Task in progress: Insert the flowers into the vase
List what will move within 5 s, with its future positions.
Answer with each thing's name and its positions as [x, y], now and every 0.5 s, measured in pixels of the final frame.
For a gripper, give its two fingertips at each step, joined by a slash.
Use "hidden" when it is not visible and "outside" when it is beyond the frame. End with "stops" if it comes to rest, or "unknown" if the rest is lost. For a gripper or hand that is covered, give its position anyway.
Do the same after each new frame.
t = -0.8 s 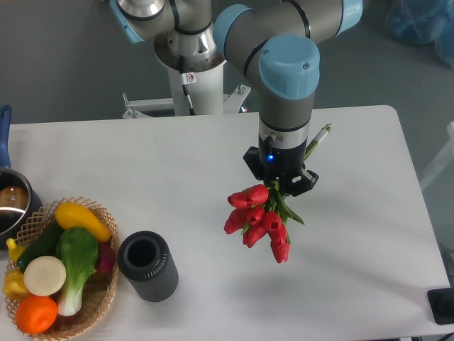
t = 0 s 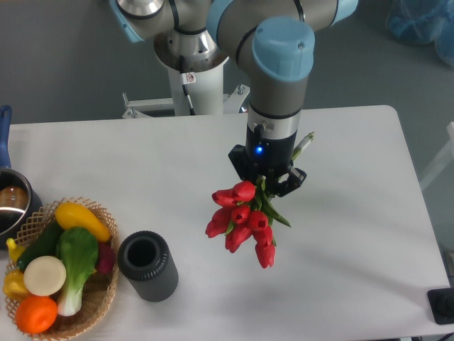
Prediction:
red tulip bouquet: [254, 207] [208, 226] [166, 233] [143, 229] [135, 236] [121, 248] [118, 260] [126, 267] [131, 264] [135, 257] [139, 250]
gripper: [261, 198]/[261, 198] [232, 229]/[232, 229] [176, 243]/[176, 243] [141, 230]/[139, 228] [144, 245]/[139, 238] [117, 251]/[112, 244] [120, 262]/[115, 255] [134, 274]/[128, 266] [140, 266]/[132, 255] [158, 271]/[129, 235] [185, 250]/[153, 216]

